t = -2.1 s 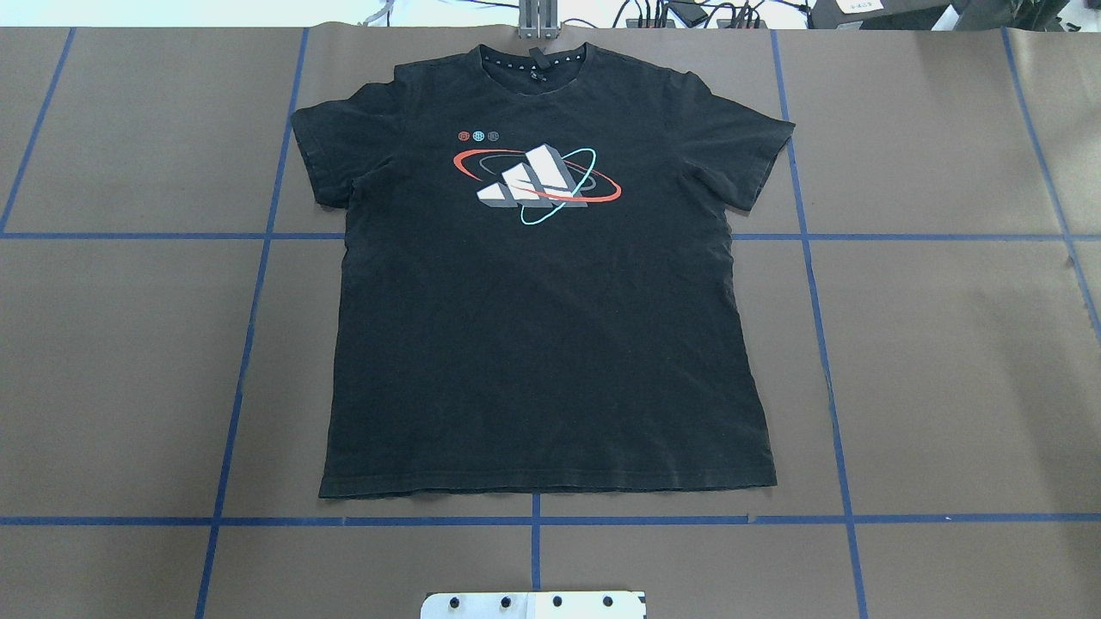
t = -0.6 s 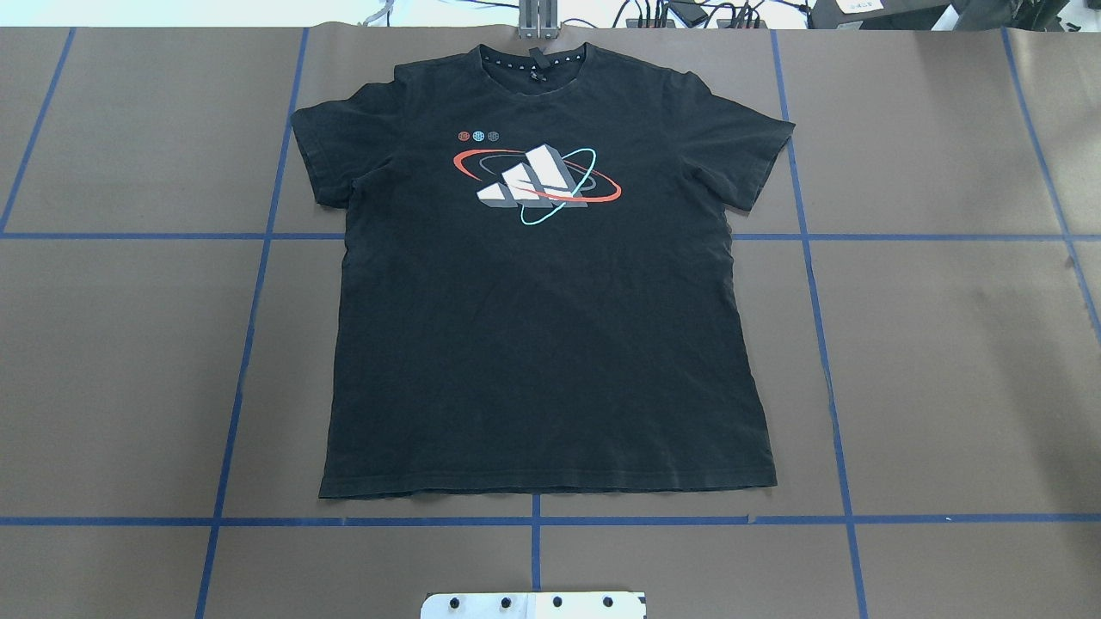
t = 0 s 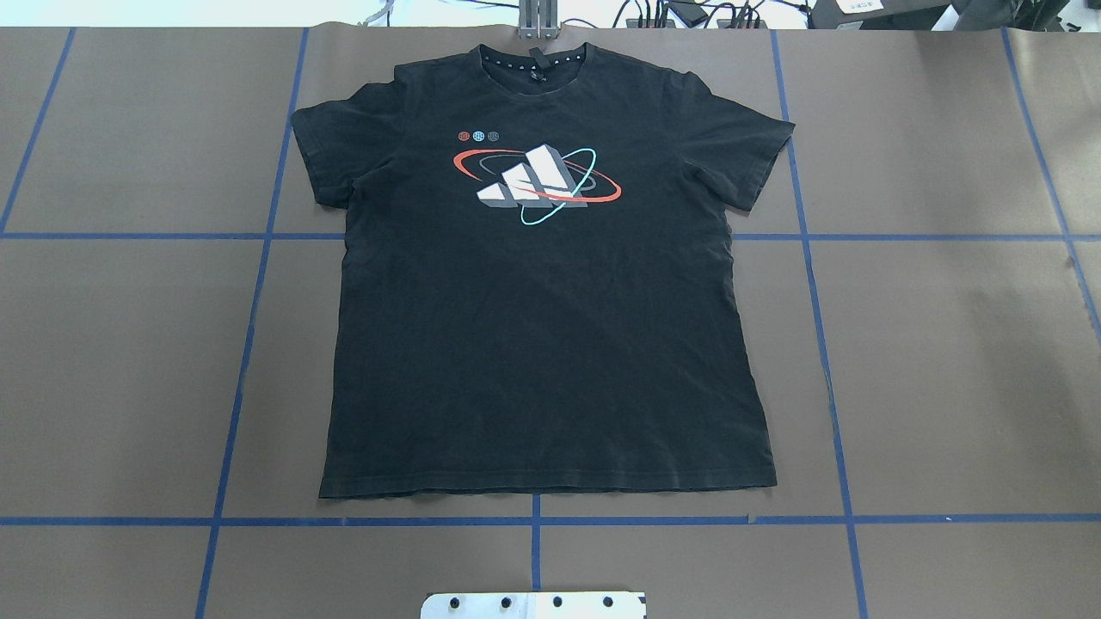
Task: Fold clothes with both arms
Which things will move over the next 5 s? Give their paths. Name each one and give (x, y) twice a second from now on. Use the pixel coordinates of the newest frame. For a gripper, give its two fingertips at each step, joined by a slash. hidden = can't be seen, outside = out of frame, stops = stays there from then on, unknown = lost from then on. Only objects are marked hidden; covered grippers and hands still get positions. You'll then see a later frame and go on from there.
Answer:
robot's right gripper: (1098, 118)/outside (914, 76)/(970, 64) (786, 89)/(840, 85) (757, 110)/(807, 112) (755, 119)/(799, 120) (759, 125)/(795, 126) (764, 128)/(797, 128) (778, 125)/(779, 125) (753, 91)/(754, 91) (661, 90)/(662, 90) (620, 114)/(622, 114)

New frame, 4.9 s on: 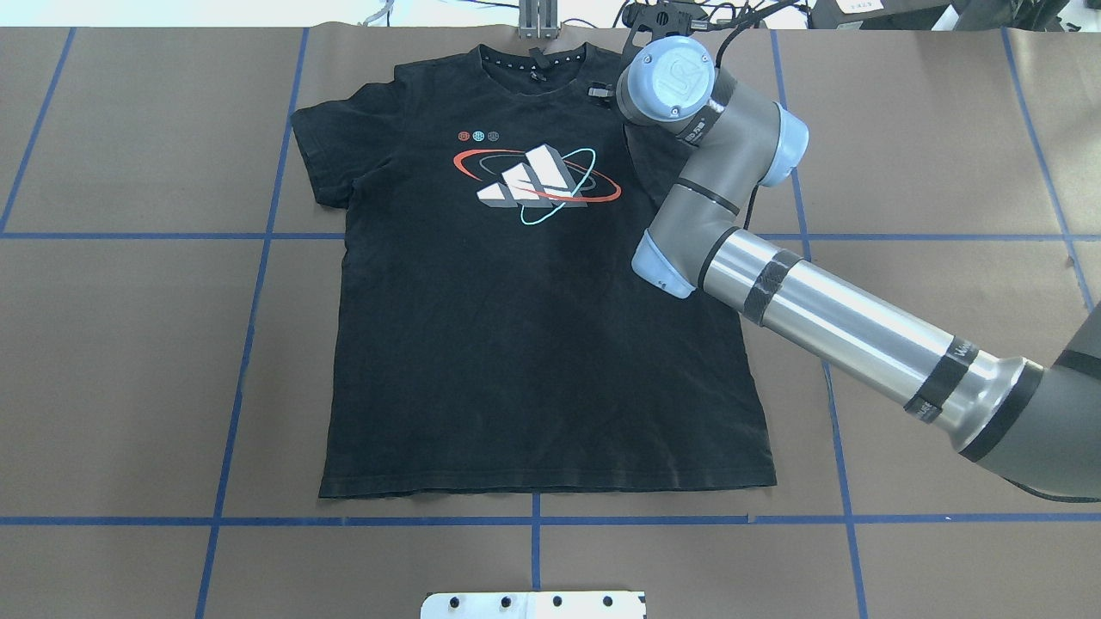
robot's left gripper: outside outside outside/(3, 71) (118, 37)/(176, 60) (225, 64)/(282, 73) (265, 106)/(316, 106) (283, 109)/(320, 106) (283, 113)/(315, 111) (295, 112)/(308, 112) (310, 100)/(310, 100) (342, 80)/(343, 80)
robot's right gripper: (623, 109)/(624, 109) (604, 118)/(629, 122) (637, 87)/(698, 92) (802, 94)/(866, 90) (963, 128)/(1025, 115) (990, 134)/(1051, 121) stops

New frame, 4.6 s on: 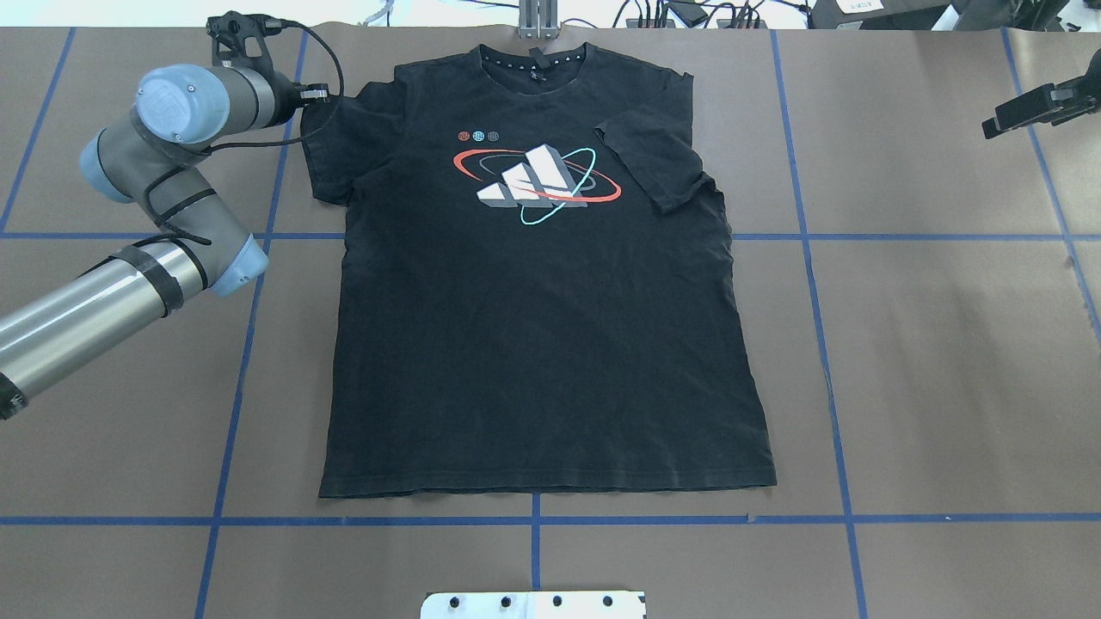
robot's left gripper: (316, 94)/(316, 94) (354, 80)/(355, 80) (433, 101)/(434, 101) (443, 109)/(444, 109) (423, 103)/(463, 103) (389, 140)/(447, 149) (346, 239)/(401, 253) (323, 368)/(379, 379) (316, 428)/(373, 438) (317, 462)/(371, 470) (313, 480)/(359, 488)
robot's right gripper: (987, 131)/(1048, 118) (986, 130)/(1048, 118) (986, 129)/(1048, 117) (986, 130)/(1047, 118) (979, 125)/(1041, 115) (930, 141)/(993, 139) (862, 246)/(929, 247) (848, 353)/(912, 354) (819, 406)/(883, 407) (813, 414)/(877, 415) (812, 415)/(876, 415)

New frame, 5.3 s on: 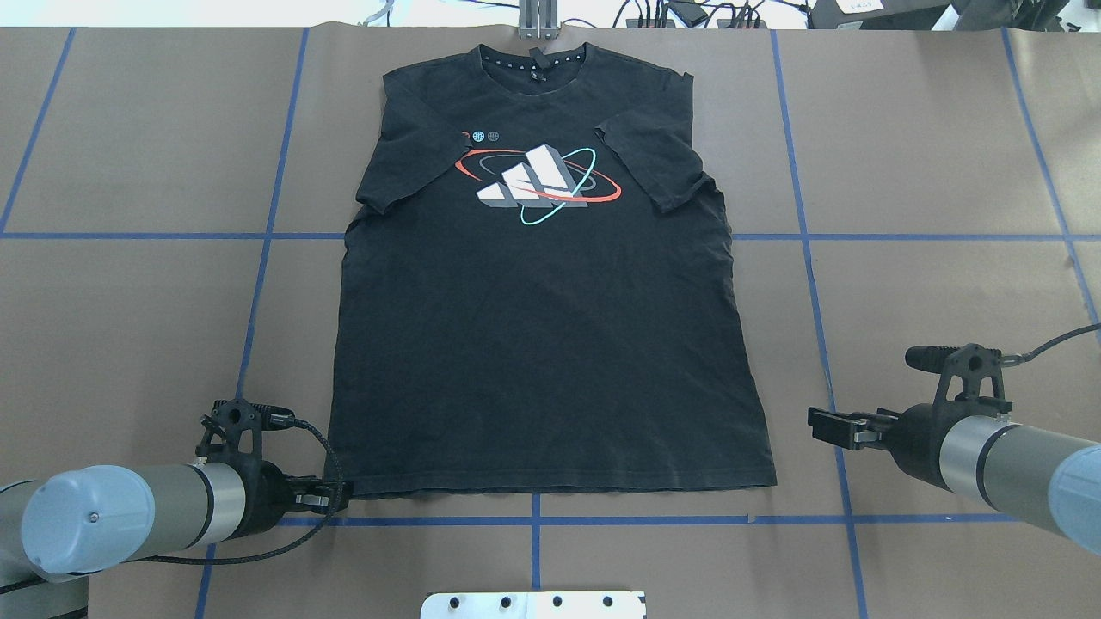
black printed T-shirt: (544, 282) (544, 282) (544, 282) (544, 282) (544, 282) (544, 282) (544, 282) (544, 282) (544, 292) (547, 351) (542, 413)
robot's left gripper: (315, 482)/(354, 489) (336, 491)/(342, 492) (338, 493)/(339, 493) (340, 488)/(341, 488) (341, 485)/(342, 485) (341, 484)/(342, 484) (341, 484)/(342, 484) (341, 484)/(342, 484) (340, 484)/(341, 485) (306, 514)/(307, 515) outside
robot's right gripper: (812, 415)/(876, 415) (812, 415)/(876, 416) (812, 415)/(875, 417) (789, 427)/(850, 434) (760, 455)/(820, 461) (749, 462)/(790, 466) (751, 469)/(779, 471) (756, 470)/(771, 472) (764, 465)/(765, 466) (798, 521)/(799, 521) outside

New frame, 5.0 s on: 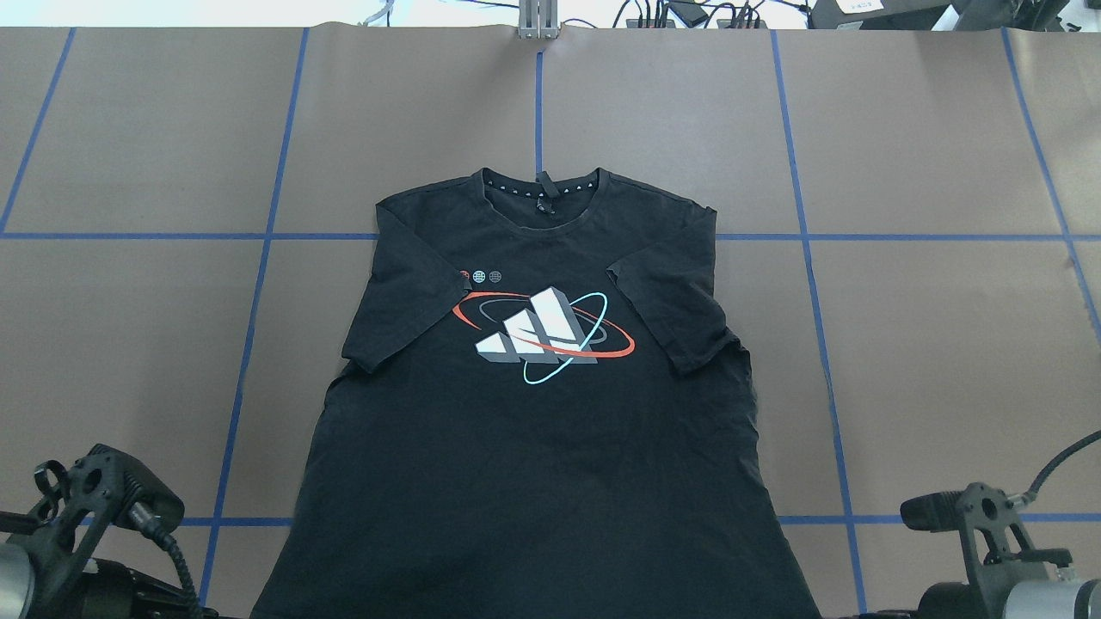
black printed T-shirt: (542, 418) (547, 389) (544, 338) (542, 316) (539, 294) (534, 280) stops
robot's left gripper: outside (337, 459)/(338, 459) (352, 311)/(353, 311) (344, 234)/(346, 234) (351, 160)/(352, 161) (358, 134)/(359, 135) (358, 150)/(359, 150) (354, 147)/(367, 151) (330, 159)/(382, 181) (298, 229)/(350, 252) (297, 324)/(345, 344)
robot's right gripper: outside (787, 478)/(789, 478) (766, 330)/(767, 330) (746, 248)/(747, 248) (733, 193)/(735, 193) (717, 185)/(719, 186) (726, 199)/(727, 199) (731, 196)/(738, 198) (732, 180)/(779, 187) (742, 186)/(808, 194) (742, 186)/(809, 194)

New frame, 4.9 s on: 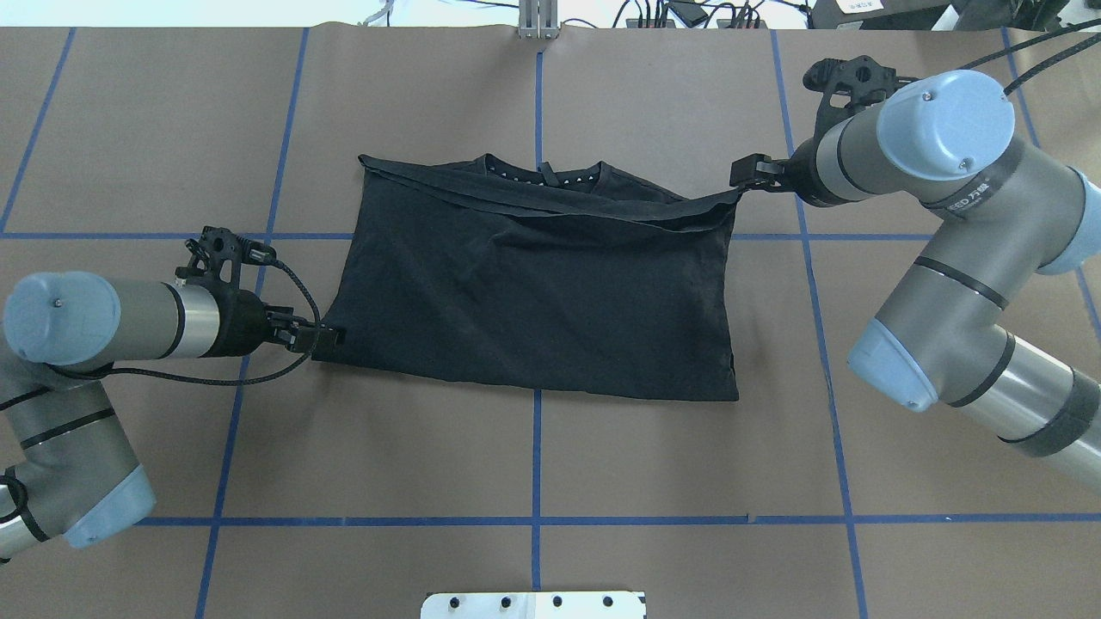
black printed T-shirt: (532, 279) (532, 279) (532, 279) (532, 279) (520, 276) (488, 249) (471, 225) stops
robot's left gripper: (295, 311)/(344, 331) (304, 344)/(351, 364) (322, 349)/(356, 363) (341, 354)/(343, 355) (312, 317)/(314, 318) (289, 185)/(291, 186) (313, 102)/(316, 103) (266, 85)/(301, 104) (221, 101)/(268, 127) (209, 111)/(256, 137) (205, 116)/(253, 141)
robot's right gripper: (742, 186)/(809, 194) (742, 186)/(808, 194) (742, 187)/(809, 195) (743, 187)/(809, 195) (742, 189)/(809, 196) (740, 191)/(807, 198) (734, 194)/(801, 201) (681, 205)/(746, 214) (608, 214)/(665, 233) (580, 234)/(627, 253) (582, 254)/(622, 269)

